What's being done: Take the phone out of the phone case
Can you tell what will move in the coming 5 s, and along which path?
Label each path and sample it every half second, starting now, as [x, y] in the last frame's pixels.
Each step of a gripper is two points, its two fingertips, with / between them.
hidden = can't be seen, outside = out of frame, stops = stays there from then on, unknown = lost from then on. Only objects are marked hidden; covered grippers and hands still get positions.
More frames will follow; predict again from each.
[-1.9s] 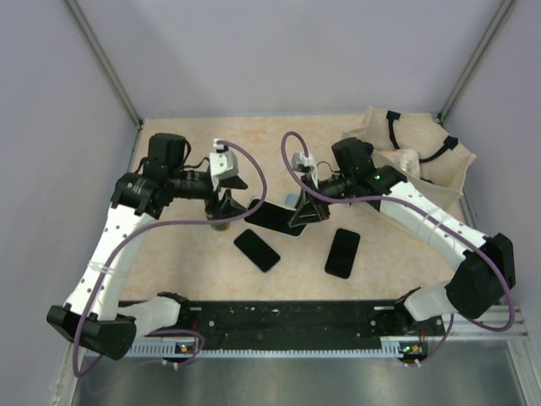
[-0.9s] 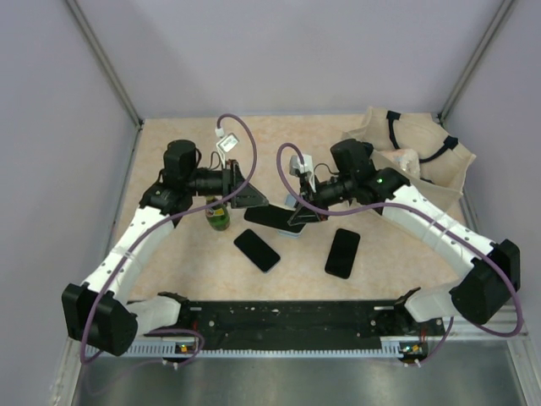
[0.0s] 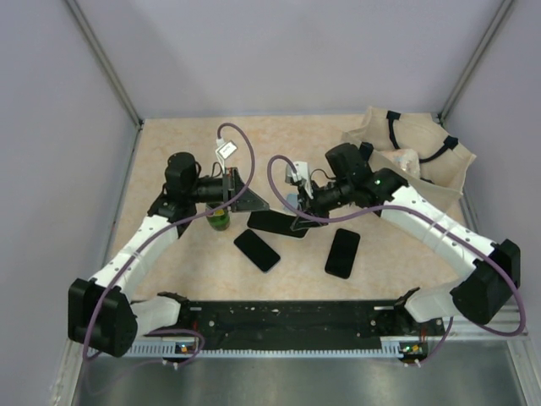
black phone: [277, 223] [280, 221] [283, 220] [281, 216] [281, 210] [283, 201] [281, 201] [281, 200] stops
clear phone case: [277, 223] [280, 221] [283, 220] [281, 216] [281, 210] [283, 201] [281, 201] [281, 200] stops
robot's left gripper: [269, 206]/[270, 206] [272, 204]/[272, 203] [272, 206]/[272, 204] [272, 203]/[272, 202] [258, 179]/[263, 186] [245, 201]/[249, 219] [247, 202]/[252, 216] [248, 200]/[253, 214] stops
robot's right gripper: [291, 226]/[291, 224] [295, 223]/[295, 220] [296, 223]/[296, 221] [296, 221]/[297, 219] [292, 217]/[292, 214] [296, 208]/[296, 206] [294, 209]/[294, 207] [295, 208]/[294, 206] stops

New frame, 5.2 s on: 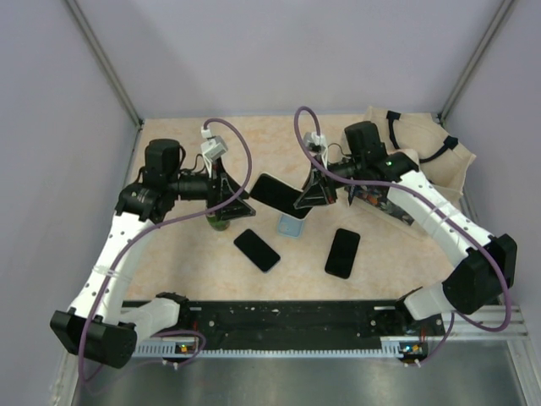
black phone: [281, 196] [281, 195] [282, 198] [283, 204] [283, 211] [286, 217] [285, 218] [284, 219] [273, 228] [260, 242] [256, 246]
clear phone case: [281, 196] [281, 195] [282, 198] [283, 204] [283, 211] [286, 217] [285, 217] [284, 217] [276, 207] [266, 193] [263, 193]
robot's left gripper: [250, 196]/[256, 211] [252, 191]/[260, 205] [273, 197]/[276, 205] [275, 203]/[275, 204] [276, 216]/[276, 217] [279, 220]/[279, 222] [279, 219]/[279, 221] [278, 220]/[278, 222] [260, 232]/[260, 233] [248, 245]/[248, 247] [250, 244]/[249, 246]
robot's right gripper: [294, 204]/[294, 203] [294, 206]/[294, 204] [293, 206]/[293, 205] [294, 210]/[293, 204] [291, 202]/[291, 188] [281, 198]/[282, 186] [277, 200]/[279, 189] [276, 206]/[276, 204] [287, 185]/[288, 184] [268, 172]/[269, 171] [263, 182]/[264, 182]

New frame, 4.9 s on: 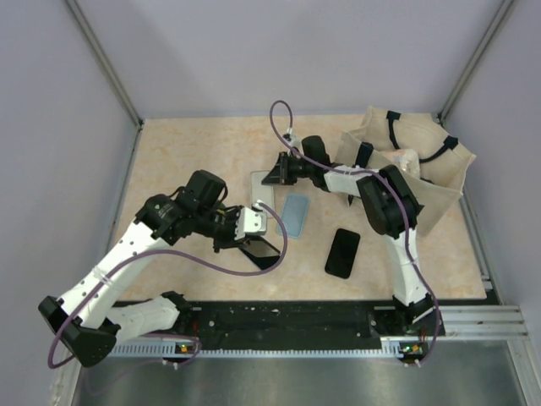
black phone: [256, 246] [257, 246] [257, 245] [256, 241] [248, 238] [261, 234] [268, 230] [277, 235] [285, 240] [290, 245] [287, 244]
robot's left gripper: [250, 244]/[249, 246] [250, 244]/[250, 246] [251, 244]/[251, 246] [250, 240]/[250, 242] [239, 239]/[240, 241] [251, 238]/[251, 239] [257, 231]/[257, 232] [251, 221]/[256, 235] [245, 214]/[252, 230] stops
robot's right gripper: [263, 182]/[264, 182] [264, 184]/[268, 184] [267, 188]/[275, 187] [273, 181]/[286, 178] [281, 197]/[287, 185] [270, 233]/[268, 216] [262, 237]/[261, 235] [270, 240]/[270, 239] [282, 245]/[282, 244] [288, 248]/[289, 248] [286, 248]/[287, 248]

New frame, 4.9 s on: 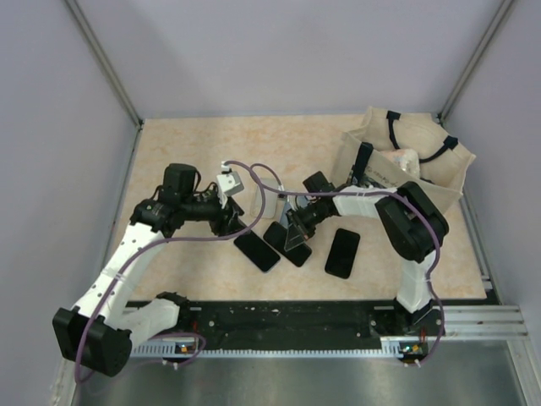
robot's right gripper: [286, 248]/[287, 248] [286, 248]/[287, 248] [284, 252]/[285, 251] [280, 251]/[281, 251] [277, 251]/[278, 250] [278, 247]/[283, 245] [280, 242]/[287, 238] [282, 239]/[289, 234] [283, 236]/[291, 231] [282, 232]/[290, 227] [284, 227]/[287, 225]

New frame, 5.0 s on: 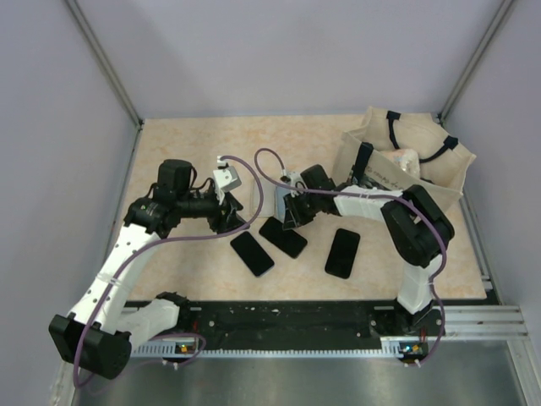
black phone: [342, 253] [342, 253] [342, 253] [342, 253] [342, 253] [342, 253] [342, 252] [341, 251] [327, 241] [320, 237] [318, 238]
robot's left gripper: [242, 208]/[249, 225] [242, 208]/[250, 224] [242, 207]/[249, 224] [241, 211]/[249, 227] [263, 220]/[271, 238] [260, 215]/[270, 234] [255, 214]/[265, 235] [253, 212]/[263, 233] [251, 211]/[262, 232] stops
robot's right gripper: [285, 227]/[288, 225] [285, 231]/[288, 229] [284, 236]/[288, 232] [295, 218]/[308, 206] [328, 222]/[344, 203] [353, 251]/[365, 230] [365, 257]/[375, 238] [359, 245]/[370, 227] [346, 236]/[357, 219] [340, 221]/[351, 204] [334, 214]/[346, 198]

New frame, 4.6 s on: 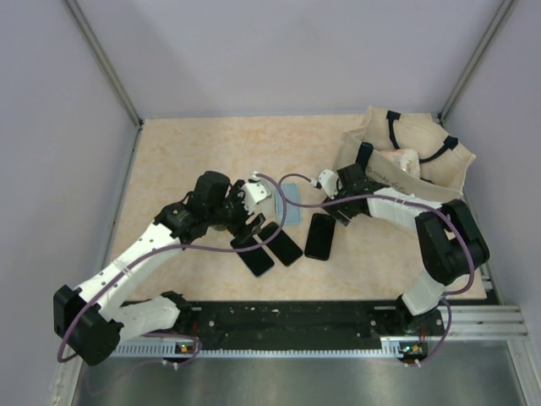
black phone: [320, 237] [318, 239] [316, 241] [316, 241] [316, 241] [324, 242] [330, 242] [334, 241] [334, 241] stops
robot's right gripper: [340, 217]/[352, 201] [333, 215]/[345, 199] [316, 213]/[327, 197] [299, 226]/[310, 210] [301, 238]/[312, 221] [308, 241]/[319, 223] [321, 244]/[333, 222] [327, 248]/[342, 228] [330, 251]/[345, 231] [330, 248]/[344, 231] [330, 246]/[343, 230]

